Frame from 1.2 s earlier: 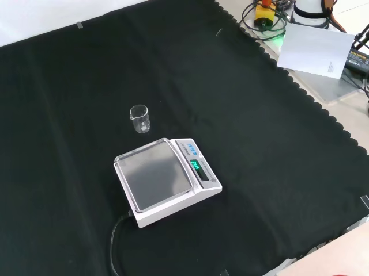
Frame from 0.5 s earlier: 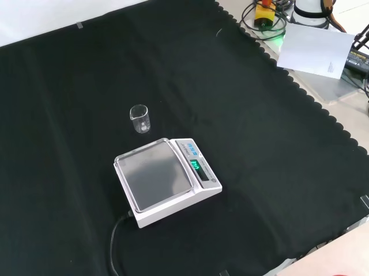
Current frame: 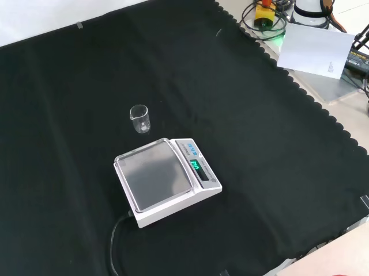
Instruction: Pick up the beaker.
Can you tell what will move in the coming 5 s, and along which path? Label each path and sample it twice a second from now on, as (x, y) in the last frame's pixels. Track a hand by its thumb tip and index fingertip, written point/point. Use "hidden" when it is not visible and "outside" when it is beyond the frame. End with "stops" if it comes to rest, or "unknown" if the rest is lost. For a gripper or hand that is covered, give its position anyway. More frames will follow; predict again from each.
white robot hand: outside outside outside outside outside (183, 54)/(148, 47) (177, 67)/(137, 60) (174, 78)/(130, 71) (169, 88)/(127, 85) (164, 99)/(123, 99) (163, 104)/(123, 106)

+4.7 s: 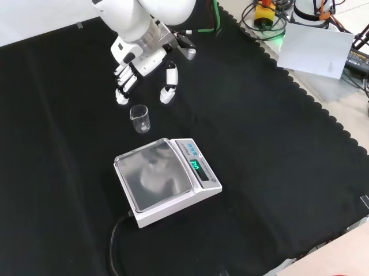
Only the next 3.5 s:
small glass beaker: (140, 119) (140, 119) (140, 119) (140, 119) (140, 119) (143, 117) (141, 112) (141, 100)
white robot hand: (164, 101)/(123, 102) (162, 106)/(123, 108) (161, 112)/(122, 114) (159, 117)/(121, 121) (156, 120)/(126, 125) (153, 120)/(133, 122) (150, 117)/(131, 118) (152, 105)/(131, 107)

